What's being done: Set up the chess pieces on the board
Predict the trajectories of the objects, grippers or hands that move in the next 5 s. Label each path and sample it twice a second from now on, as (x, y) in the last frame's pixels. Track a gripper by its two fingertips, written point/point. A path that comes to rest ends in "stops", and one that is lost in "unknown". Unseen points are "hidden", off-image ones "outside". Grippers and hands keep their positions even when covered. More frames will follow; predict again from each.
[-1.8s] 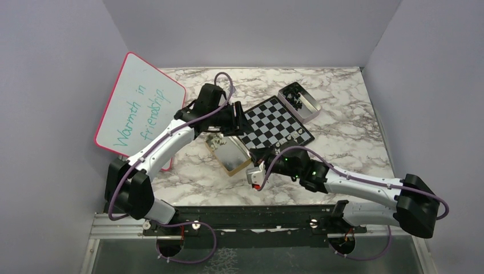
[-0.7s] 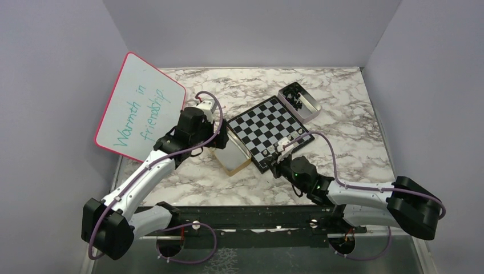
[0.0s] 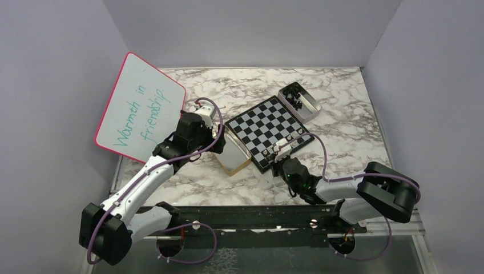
robot's left gripper: (204, 136)/(224, 141) (203, 135)/(224, 141) (204, 135)/(224, 141) (204, 135)/(225, 141) (204, 135)/(225, 141) (209, 137)/(224, 141) (219, 133)/(225, 135) (220, 138)/(224, 138) (220, 139)/(223, 139) (221, 140)/(223, 140) (224, 141)/(224, 141)
robot's right gripper: (268, 156)/(268, 156) (268, 155)/(268, 154) (267, 155)/(270, 154) (268, 155)/(271, 153) (267, 149)/(273, 145) (274, 152)/(281, 150) (285, 146)/(291, 144) (297, 144)/(303, 142) (296, 144)/(302, 143) stops

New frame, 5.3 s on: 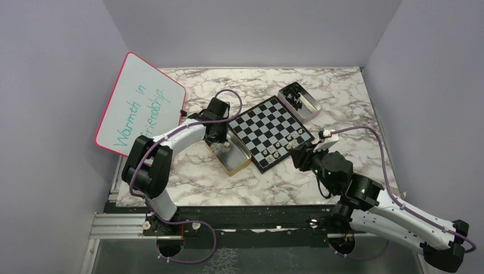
robot's left gripper: (224, 141)/(224, 141) (232, 135)/(232, 135) (244, 143)/(244, 143) (246, 140)/(246, 140) (247, 142)/(247, 142) (240, 143)/(250, 140) (234, 144)/(249, 143) (218, 143)/(236, 149) (209, 141)/(228, 148) stops
robot's right gripper: (290, 149)/(296, 148) (269, 148)/(275, 147) (250, 144)/(256, 144) (248, 143)/(252, 144) (250, 142)/(252, 142) (254, 140)/(254, 140) (275, 132)/(275, 132) (304, 126)/(304, 126) (305, 135)/(305, 135) stops

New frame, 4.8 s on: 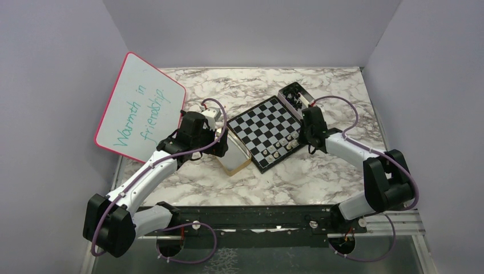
robot's left gripper: (208, 141)/(228, 148) (208, 141)/(228, 148) (208, 141)/(227, 148) (208, 141)/(227, 147) (208, 141)/(227, 147) (208, 141)/(227, 148) (203, 140)/(223, 146) (200, 134)/(217, 138) (205, 138)/(214, 140) (211, 136)/(217, 137) (211, 140)/(216, 141)
robot's right gripper: (302, 138)/(302, 138) (301, 136)/(302, 136) (301, 136)/(302, 136) (300, 136)/(303, 137) (300, 138)/(304, 138) (300, 138)/(303, 139) (299, 133)/(306, 134) (296, 122)/(310, 123) (291, 133)/(309, 132) stops

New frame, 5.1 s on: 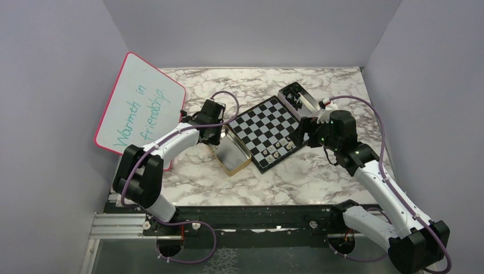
white chess piece: (214, 145) (214, 145) hidden hidden hidden hidden (218, 136) hidden hidden hidden hidden
robot's left gripper: (211, 141)/(216, 142) (210, 140)/(215, 142) (210, 140)/(215, 143) (211, 143)/(215, 145) (211, 143)/(215, 146) (212, 145)/(214, 146) (217, 137)/(218, 137) (238, 134)/(239, 135) (263, 154)/(264, 155) (267, 156)/(268, 157) (264, 160)/(265, 161)
robot's right gripper: (290, 135)/(308, 133) (290, 135)/(308, 133) (290, 135)/(308, 133) (290, 135)/(308, 133) (290, 135)/(308, 133) (290, 136)/(308, 133) (290, 137)/(308, 134) (295, 137)/(313, 136) (301, 139)/(320, 138) (305, 139)/(325, 139) (305, 139)/(325, 139)

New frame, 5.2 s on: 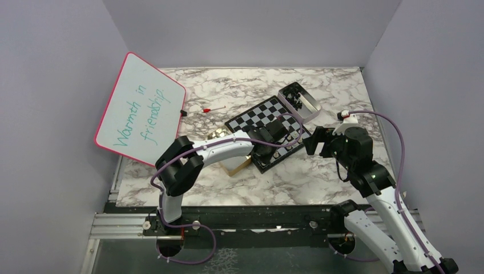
robot's left gripper: (264, 161)/(265, 161) (264, 161)/(265, 161) (262, 159)/(266, 162) (266, 150)/(273, 154) (227, 127)/(239, 130) (202, 129)/(218, 132) (207, 134)/(214, 136) (212, 137)/(217, 137) (214, 139)/(218, 140) (214, 143)/(217, 143) (214, 146)/(218, 146)
robot's right gripper: (305, 139)/(325, 139) (305, 139)/(325, 139) (305, 139)/(325, 139) (304, 140)/(324, 140) (303, 140)/(323, 142) (302, 141)/(323, 143) (298, 141)/(318, 143) (297, 140)/(315, 141) stops

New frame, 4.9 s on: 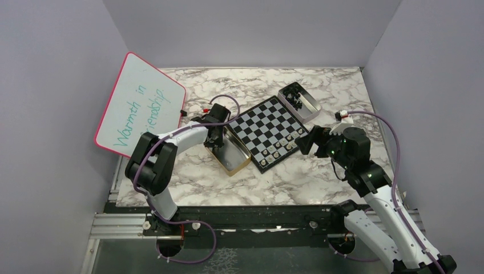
white chess piece: hidden hidden hidden (244, 152) (248, 155) hidden hidden (256, 141) (256, 140) (256, 140) hidden
robot's left gripper: (214, 146)/(218, 146) (215, 146)/(217, 146) (221, 141)/(223, 141) (237, 147)/(238, 147) (246, 153)/(247, 153) (249, 155)/(250, 156) (249, 156)/(250, 157) (248, 146)/(253, 146) (251, 134)/(256, 134) (253, 136)/(256, 136) (257, 138)/(258, 138)
robot's right gripper: (297, 139)/(315, 140) (297, 141)/(314, 141) (290, 144)/(304, 143) (279, 143)/(288, 135) (261, 156)/(265, 138) (253, 159)/(254, 144) (248, 157)/(248, 151) (250, 152)/(251, 148) (253, 144)/(255, 141) stops

